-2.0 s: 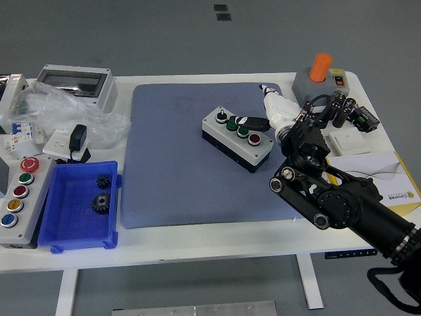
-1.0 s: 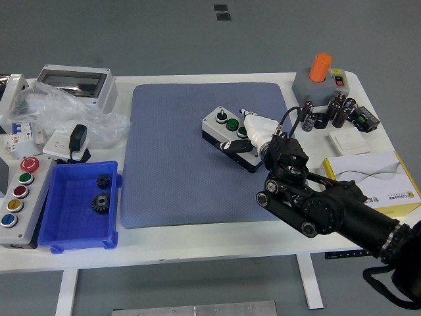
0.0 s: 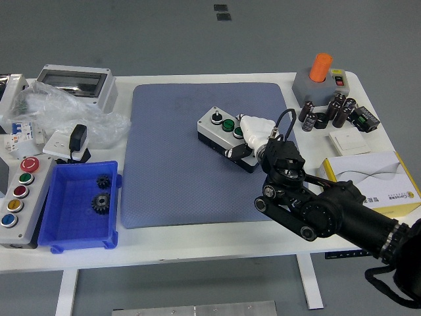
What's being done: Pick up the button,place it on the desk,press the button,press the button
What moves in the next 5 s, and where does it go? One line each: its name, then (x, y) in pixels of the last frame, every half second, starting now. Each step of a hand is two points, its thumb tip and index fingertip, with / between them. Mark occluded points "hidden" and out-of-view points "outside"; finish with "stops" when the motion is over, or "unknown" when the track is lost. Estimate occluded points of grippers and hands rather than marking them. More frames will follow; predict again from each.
grey push-button box: (232, 140) (214, 125) (205, 137) (206, 153) (212, 158) (214, 157) (216, 155) (218, 153) (220, 151) stops
white five-fingered robot hand: (225, 153)/(237, 117) (216, 144)/(215, 102) (211, 157)/(202, 114) (213, 172)/(201, 130) (218, 176)/(205, 136) (220, 174)/(207, 134) (223, 172)/(207, 131) (222, 168)/(209, 124) (223, 165)/(210, 122) stops

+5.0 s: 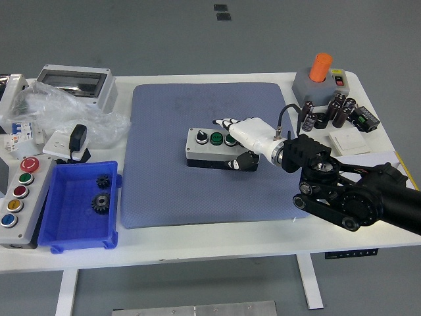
white five-fingered robot hand: (226, 163)/(213, 122) (225, 160)/(213, 123) (225, 157)/(214, 120) (229, 152)/(216, 116) (241, 142)/(229, 105) (261, 141)/(256, 101) (259, 152)/(249, 123) (258, 148)/(247, 128) (259, 149)/(253, 130) (274, 123)/(262, 101) (318, 95)/(330, 49)

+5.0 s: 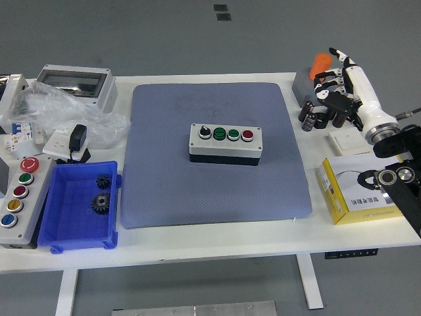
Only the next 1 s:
robot's right hand: (312, 76) (417, 54) outside

